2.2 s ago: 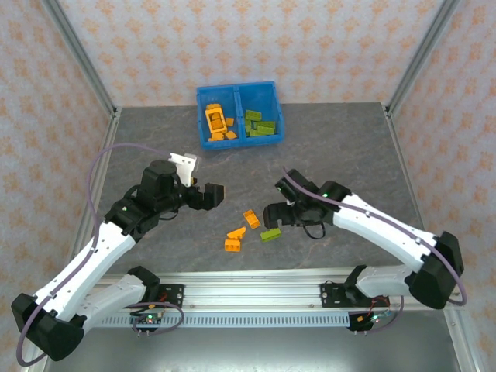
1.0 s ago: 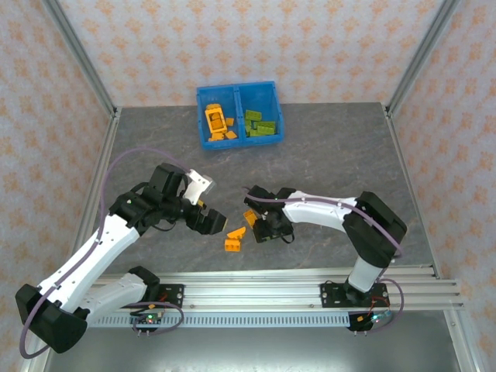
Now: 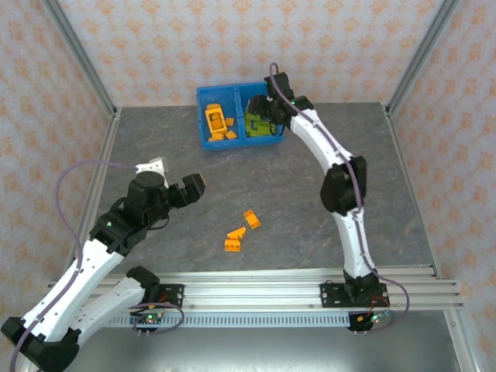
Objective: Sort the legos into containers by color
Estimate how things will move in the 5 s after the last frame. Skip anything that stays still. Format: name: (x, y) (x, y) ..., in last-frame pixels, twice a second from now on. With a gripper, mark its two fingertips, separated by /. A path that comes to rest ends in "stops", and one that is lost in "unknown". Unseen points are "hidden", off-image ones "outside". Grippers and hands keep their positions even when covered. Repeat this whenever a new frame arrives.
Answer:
orange rectangular lego brick: (251, 219) (251, 219) (251, 219) (251, 219) (251, 219) (252, 219) (252, 219) hidden hidden hidden (230, 127)
robot's left gripper: (173, 186)/(199, 178) (173, 186)/(200, 178) (189, 194)/(214, 189) (229, 201)/(254, 197) (237, 217)/(259, 212) (243, 221)/(258, 217) (244, 198)/(250, 197) (217, 110)/(223, 108) (220, 116)/(228, 114) (213, 97)/(227, 93) (221, 171)/(239, 183)
robot's right gripper: (253, 108)/(267, 113) (248, 103)/(260, 110) (245, 69)/(262, 82) (283, 109)/(311, 115) (292, 184)/(319, 190) (290, 205)/(316, 212) (289, 204)/(314, 211) (286, 187)/(308, 199) (286, 184)/(309, 196) (284, 182)/(307, 195) (278, 178)/(302, 189)

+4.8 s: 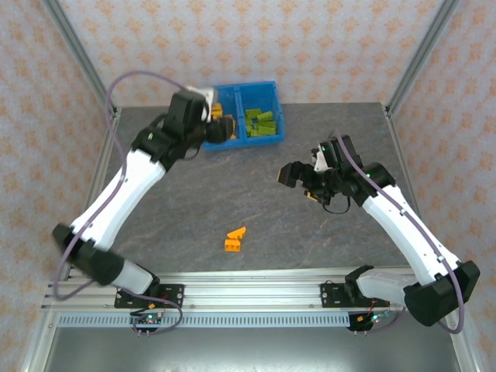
orange curved lego piece: (236, 232) hidden hidden (235, 233) hidden hidden hidden (228, 111) stops
robot's left gripper: (210, 122)/(228, 123) (227, 212)/(243, 233) (233, 216)/(246, 234) (237, 229)/(243, 237) (238, 208)/(243, 213) (225, 130)/(232, 132) (223, 103)/(231, 102) (220, 98)/(231, 96) (206, 162)/(221, 161) (208, 234)/(235, 234) (223, 243)/(245, 246)
robot's right gripper: (281, 180)/(304, 192) (280, 185)/(304, 193) (286, 191)/(311, 199) (286, 192)/(312, 200) (288, 190)/(313, 198) (292, 180)/(315, 190) (294, 178)/(316, 190) (293, 177)/(315, 189) (290, 177)/(312, 189) (286, 179)/(309, 191) (287, 179)/(309, 191)

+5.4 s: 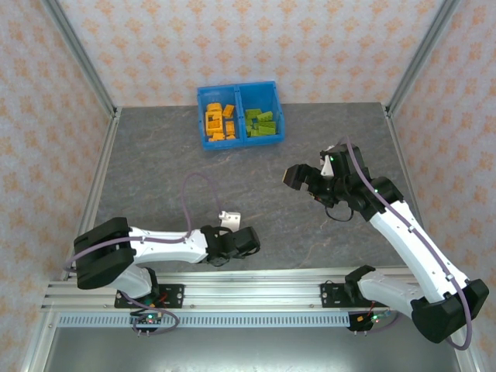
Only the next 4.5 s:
orange square lego block: hidden hidden hidden (236, 177) (235, 177) (233, 177) hidden (227, 133) stops
robot's left gripper: (226, 241)/(241, 242) (228, 229)/(240, 230) (207, 171)/(219, 169) (219, 163)/(242, 161) (226, 175)/(241, 174) (228, 162)/(236, 162) (217, 107)/(225, 106) (205, 111)/(226, 107) (152, 151)/(184, 146) (142, 188)/(171, 185)
robot's right gripper: (287, 179)/(309, 191) (287, 179)/(309, 191) (287, 179)/(309, 191) (291, 178)/(313, 190) (291, 179)/(313, 191) (291, 178)/(313, 191) (291, 175)/(312, 188) (297, 169)/(321, 182) (342, 166)/(370, 178) (343, 177)/(369, 186)

